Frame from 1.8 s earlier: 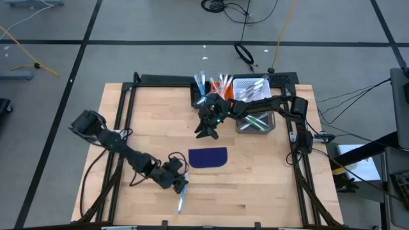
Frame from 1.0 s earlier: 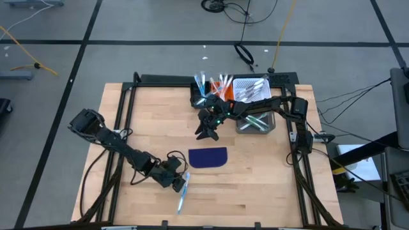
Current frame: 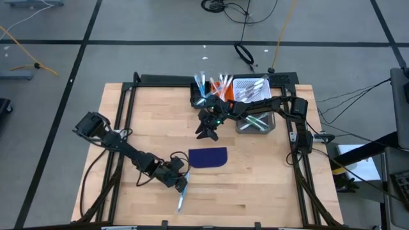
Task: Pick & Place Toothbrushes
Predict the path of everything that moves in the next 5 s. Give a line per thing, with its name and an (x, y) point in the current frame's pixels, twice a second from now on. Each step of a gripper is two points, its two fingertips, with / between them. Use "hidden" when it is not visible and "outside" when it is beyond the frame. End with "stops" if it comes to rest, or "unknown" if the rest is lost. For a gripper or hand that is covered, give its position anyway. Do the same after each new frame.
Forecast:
blue toothbrush in clear wrapper: (183, 192) (183, 172) (184, 153) (185, 133) (184, 132) (185, 131) (189, 122) (195, 101) (200, 88) stops
robot's left gripper: (186, 180)/(186, 180) (185, 178)/(185, 178) (182, 146)/(182, 146) (187, 128)/(187, 128) (189, 124)/(189, 124) (189, 124)/(189, 124) (187, 122)/(189, 124) (185, 126)/(188, 130) stops
robot's right gripper: (197, 138)/(196, 133) (197, 139)/(196, 134) (194, 140)/(192, 135) (190, 139)/(188, 134) (185, 133)/(184, 127) (184, 130)/(184, 129) (185, 125)/(185, 124) (191, 102)/(191, 101) (199, 84)/(199, 84) (199, 87)/(199, 87) (198, 88)/(200, 87)

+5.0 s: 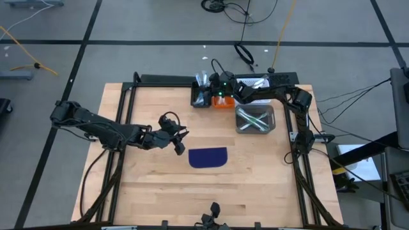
robot's left gripper: (187, 128)/(189, 132) (187, 128)/(189, 132) (187, 127)/(189, 132) (184, 120)/(187, 124) (170, 117)/(172, 121) (164, 122)/(166, 126) stops
robot's right gripper: (198, 88)/(200, 87) (200, 81)/(204, 78) (195, 88)/(198, 82) (214, 116)/(216, 107) (244, 124)/(246, 115) (247, 131)/(249, 122) (247, 131)/(249, 123) (253, 126)/(254, 117) (265, 121)/(265, 111) stops

